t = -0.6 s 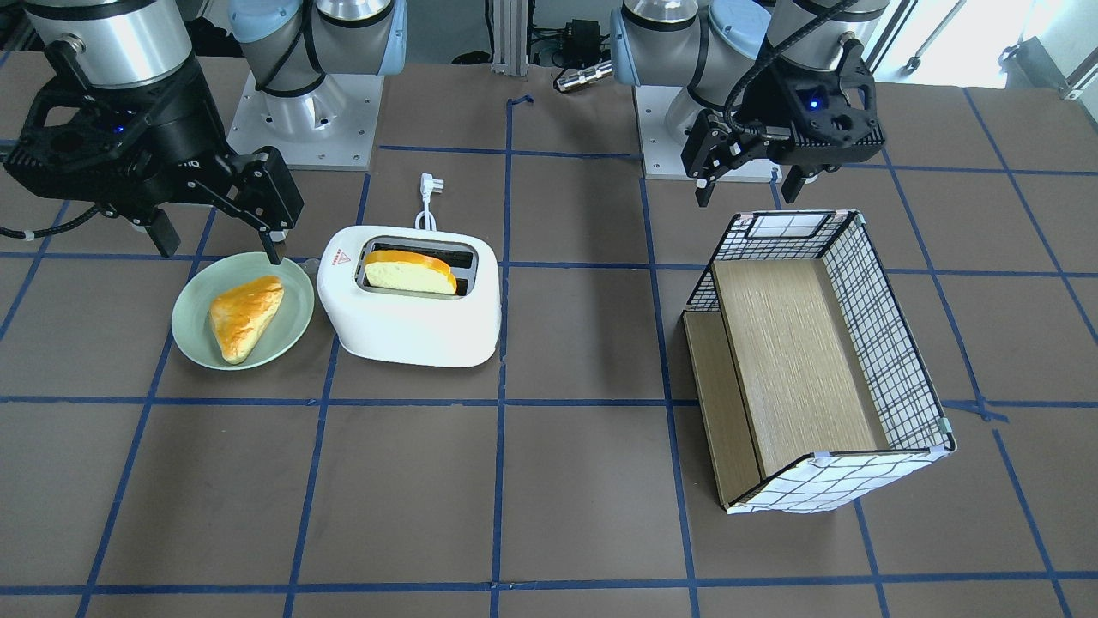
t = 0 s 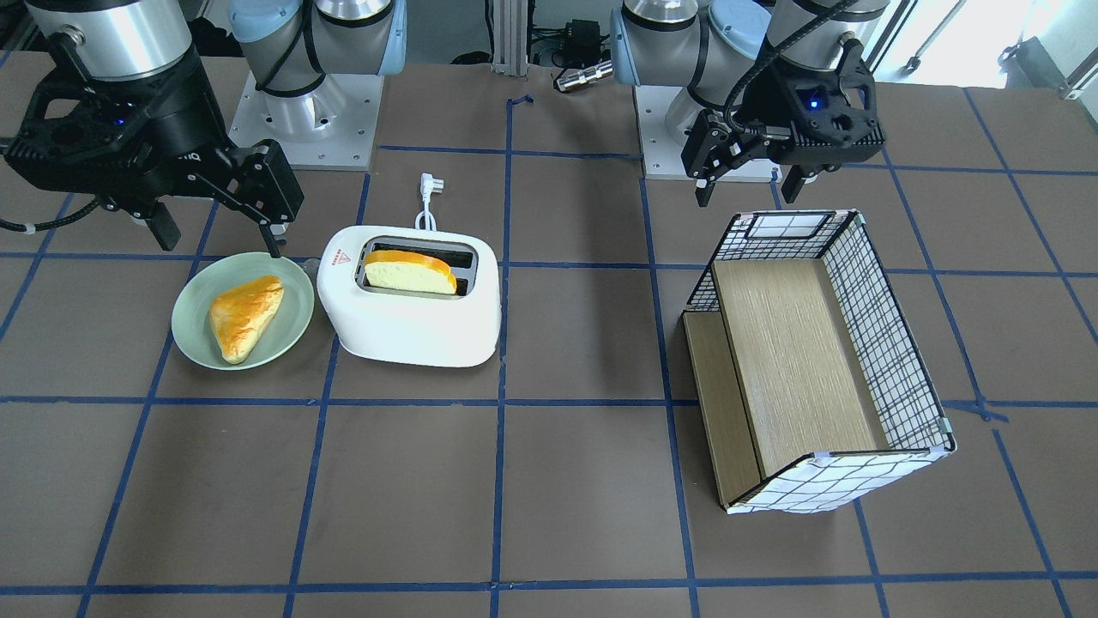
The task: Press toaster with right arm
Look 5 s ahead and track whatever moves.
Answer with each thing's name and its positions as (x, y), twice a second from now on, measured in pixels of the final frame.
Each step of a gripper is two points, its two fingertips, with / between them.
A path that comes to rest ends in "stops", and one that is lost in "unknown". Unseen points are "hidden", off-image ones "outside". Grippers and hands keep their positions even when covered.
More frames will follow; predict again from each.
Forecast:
robot's right gripper: (277, 253)/(179, 246) (282, 245)/(186, 238) (274, 224)/(197, 219) (209, 207)/(206, 207) (215, 212)/(215, 212) (257, 233)/(257, 233) (293, 248)/(293, 248) (304, 253)/(304, 253) (314, 256)/(313, 256) stops

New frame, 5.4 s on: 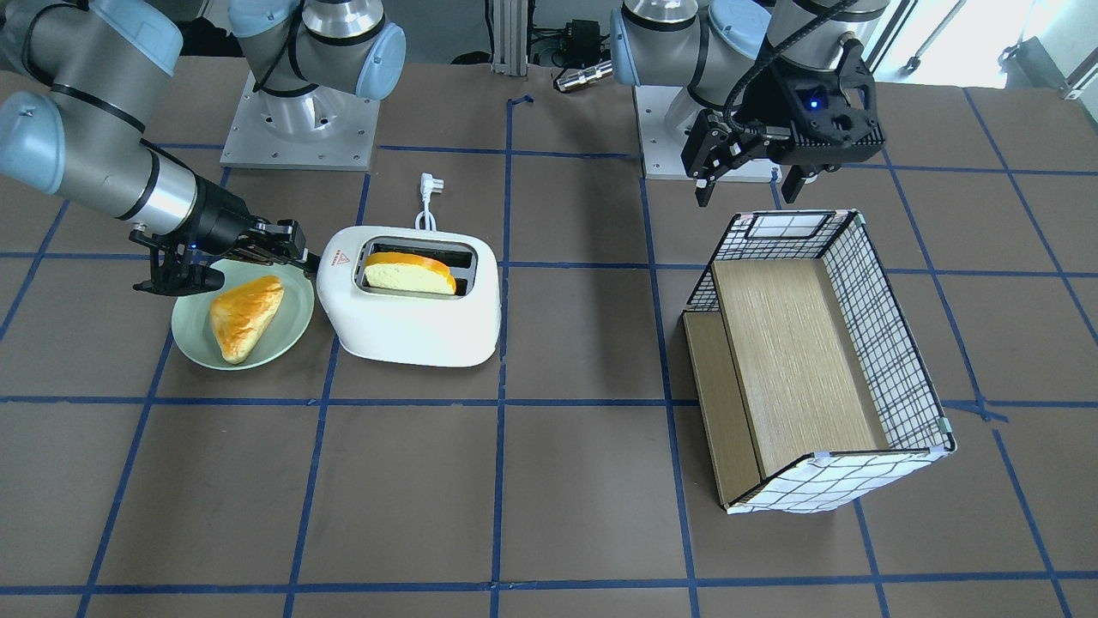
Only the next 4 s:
robot's right gripper: (317, 266)/(317, 266) (319, 273)/(319, 273) (324, 277)/(324, 277) (323, 277)/(323, 277) (291, 282)/(291, 282) (238, 257)/(238, 257) (263, 214)/(262, 214) (322, 218)/(321, 218) (322, 250)/(262, 246)

